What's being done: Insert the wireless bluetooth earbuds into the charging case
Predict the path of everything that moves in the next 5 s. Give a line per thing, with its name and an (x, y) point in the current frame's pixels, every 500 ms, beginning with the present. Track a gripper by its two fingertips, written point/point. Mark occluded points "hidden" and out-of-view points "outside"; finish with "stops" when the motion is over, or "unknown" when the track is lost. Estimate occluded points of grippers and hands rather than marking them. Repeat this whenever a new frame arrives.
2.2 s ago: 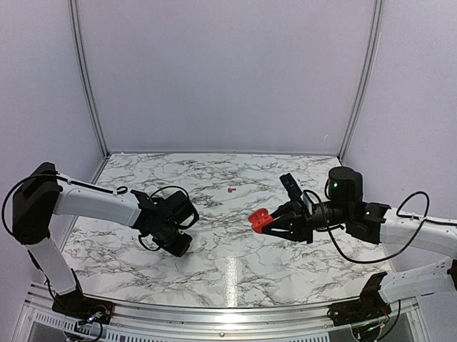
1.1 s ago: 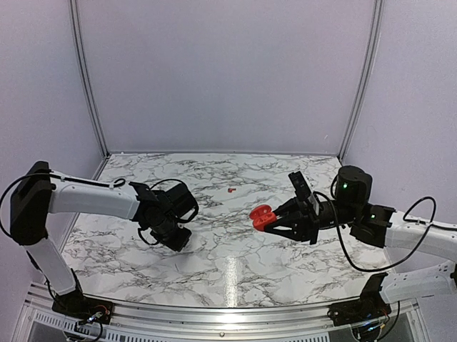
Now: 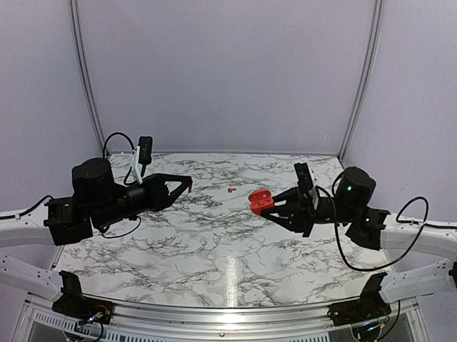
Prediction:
red charging case: (261, 202) (252, 204) (251, 195) (249, 193) (249, 191) (251, 188) (254, 184) (254, 182) (253, 183) (250, 188) (249, 187)
first red earbud: (190, 187) (208, 191) (225, 190) (234, 184) (239, 185) hidden (246, 180) hidden hidden (242, 184) (241, 184)
robot's left gripper: (187, 180)/(189, 180) (208, 183)/(210, 186) (225, 187)/(227, 191) (237, 185)/(239, 189) (241, 183)/(243, 187) (246, 181)/(248, 184) (247, 177)/(249, 180) (245, 175)/(247, 178) (244, 175)/(247, 178) (242, 182)/(245, 185) (238, 180)/(242, 185)
robot's right gripper: (261, 213)/(261, 206) (249, 218)/(249, 209) (249, 204)/(250, 195) (244, 203)/(246, 194) (244, 202)/(246, 193) (245, 199)/(247, 191) (248, 194)/(250, 186) (248, 194)/(250, 186) (247, 194)/(249, 186) (244, 200)/(246, 192) (244, 200)/(246, 192)

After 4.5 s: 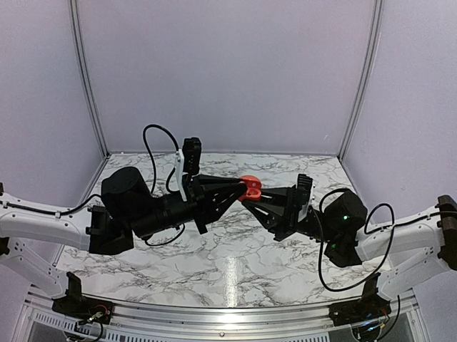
red charging case: (249, 188) (249, 187) (248, 187) (255, 180) (276, 166) (281, 170) (285, 176) stops
first red earbud: (242, 184) (241, 184) (240, 184) (248, 180) (271, 165) (276, 170) (280, 175) stops
robot's left gripper: (242, 183)/(244, 186) (238, 180)/(242, 185) (238, 180)/(246, 191) (225, 182)/(241, 200) (196, 162)/(215, 171) (214, 185)/(227, 191) (219, 194)/(230, 199) (225, 189)/(234, 193) (226, 189)/(230, 191) (215, 198)/(218, 199) (195, 239)/(197, 242)
robot's right gripper: (244, 200)/(246, 192) (244, 200)/(246, 192) (244, 198)/(246, 191) (251, 190)/(253, 183) (273, 175)/(275, 169) (282, 180)/(284, 176) (282, 184)/(285, 179) (284, 183)/(286, 179) (284, 183)/(287, 178) (284, 183)/(286, 179) (283, 186)/(286, 182)

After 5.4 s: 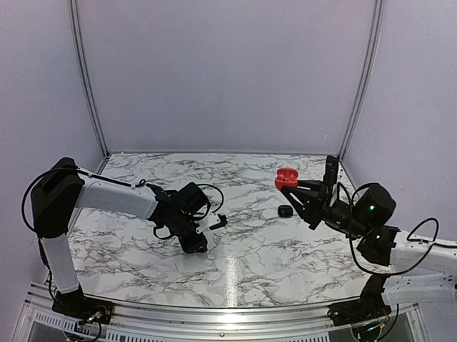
red charging case: (286, 179) (287, 179) (288, 179) (286, 181) (285, 184) (285, 184) (283, 185) (281, 187) (281, 187) (281, 184) (273, 183)
first red earbud: (281, 178) (282, 178) (283, 178) (281, 181) (280, 183) (280, 183) (278, 184) (276, 186) (276, 186) (276, 183) (267, 183)
second red earbud: hidden (204, 246) (202, 242) (202, 241) hidden hidden hidden (177, 266) (176, 266) hidden hidden
robot's left gripper: (199, 242)/(203, 251) (191, 239)/(198, 250) (192, 232)/(197, 238) (195, 226)/(202, 233) (197, 238)/(203, 245) (201, 236)/(205, 242) (186, 249)/(188, 252) (179, 261)/(183, 266) (178, 261)/(181, 265) (193, 219)/(197, 222) (196, 152)/(200, 155)
robot's right gripper: (283, 187)/(286, 182) (285, 186)/(287, 182) (285, 187)/(287, 182) (283, 190)/(286, 185) (282, 192)/(285, 187) (282, 192)/(285, 187) (282, 192)/(285, 188) (279, 195)/(281, 190) (279, 195)/(281, 191) (278, 191)/(281, 186) (267, 198)/(271, 191)

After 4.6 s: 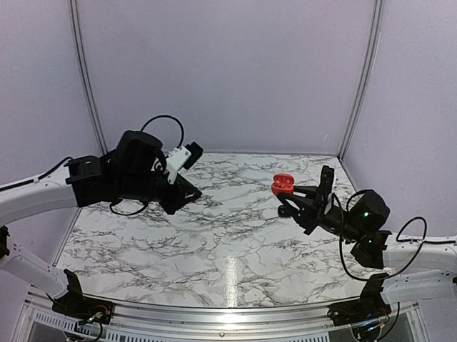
red charging case: (283, 185) (269, 182) (260, 175) (258, 167) (254, 166) (253, 167) (254, 166) (256, 164) (259, 162) (261, 162) (253, 198)
first red earbud: (277, 185) (264, 183) (255, 175) hidden hidden hidden hidden hidden (253, 162) (255, 164) (247, 201)
second red earbud: hidden hidden (240, 163) (249, 161) (251, 159) (251, 158) (252, 159) (252, 159) (252, 160) (253, 165) (249, 204)
robot's left gripper: (196, 192)/(199, 195) (207, 152)/(211, 155) (240, 160)/(244, 165) (249, 161)/(252, 166) (250, 156)/(254, 160) (249, 156)/(253, 160) (250, 159)/(254, 163) (249, 158)/(254, 163) (246, 156)/(256, 165) (221, 152)/(245, 186) (223, 176)/(234, 219)
robot's right gripper: (279, 194)/(282, 188) (262, 197)/(266, 190) (254, 184)/(259, 178) (251, 174)/(256, 169) (246, 175)/(252, 169) (245, 176)/(251, 171) (246, 175)/(252, 170) (248, 174)/(253, 169) (251, 170)/(256, 166) (255, 172)/(260, 167) (251, 211)/(252, 202)

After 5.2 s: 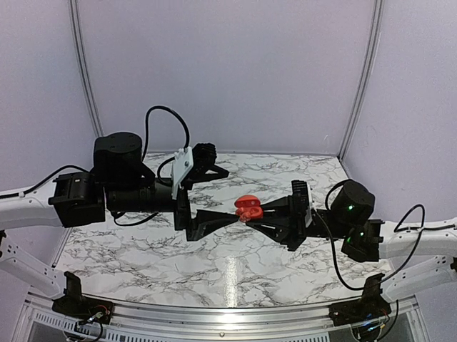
red charging case: (248, 208) (245, 210) (244, 209) (241, 205) (240, 207) (239, 209) (239, 210) (237, 216) (236, 228) (235, 232) (234, 219)
first red earbud: (242, 212) (239, 214) hidden hidden hidden hidden (233, 212) (231, 218) (230, 230) (229, 235) (229, 222)
second red earbud: (245, 215) (244, 217) (246, 214) hidden hidden hidden (241, 209) (239, 215) (238, 227) (238, 231) (238, 218)
robot's left gripper: (228, 175)/(238, 219) (233, 181)/(244, 224) (232, 177)/(248, 216) (232, 170)/(251, 208) (232, 169)/(253, 205) (240, 176)/(254, 216) (211, 153)/(232, 191) (219, 166)/(238, 205) (227, 179)/(239, 219) (231, 184)/(241, 224) (202, 168)/(215, 209)
robot's right gripper: (247, 219)/(248, 211) (244, 222)/(244, 213) (242, 222)/(242, 214) (240, 219)/(240, 210) (238, 222)/(238, 213) (239, 214)/(239, 206) (240, 216)/(240, 208) (236, 226)/(235, 219) (237, 237)/(235, 230) (236, 243)/(234, 235) (237, 227)/(236, 220)

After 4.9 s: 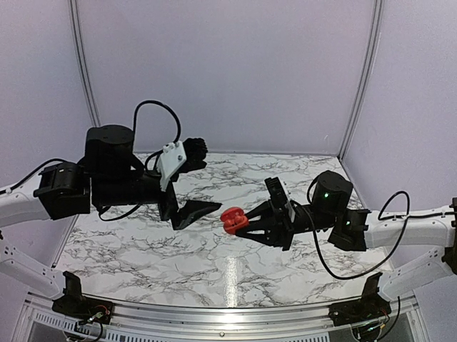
red charging case: (234, 220) (235, 213) (233, 215) (233, 216) (233, 219) (234, 221) (235, 215) (233, 213) (233, 212) (226, 205) (224, 208)
robot's left gripper: (205, 166)/(220, 207) (222, 198)/(227, 238) (231, 210)/(231, 247) (222, 194)/(228, 237) (230, 208)/(233, 249) (233, 212)/(236, 255) (235, 206)/(242, 248) (232, 203)/(240, 234) (231, 204)/(238, 226) (224, 202)/(231, 222) (223, 209)/(231, 219)
robot's right gripper: (236, 231)/(235, 223) (236, 224)/(235, 217) (234, 225)/(233, 219) (235, 227)/(233, 220) (235, 228)/(233, 221) (235, 227)/(233, 220) (236, 220)/(234, 215) (235, 217)/(234, 213) (234, 217)/(233, 213) (248, 196)/(248, 183) (282, 182)/(290, 175)

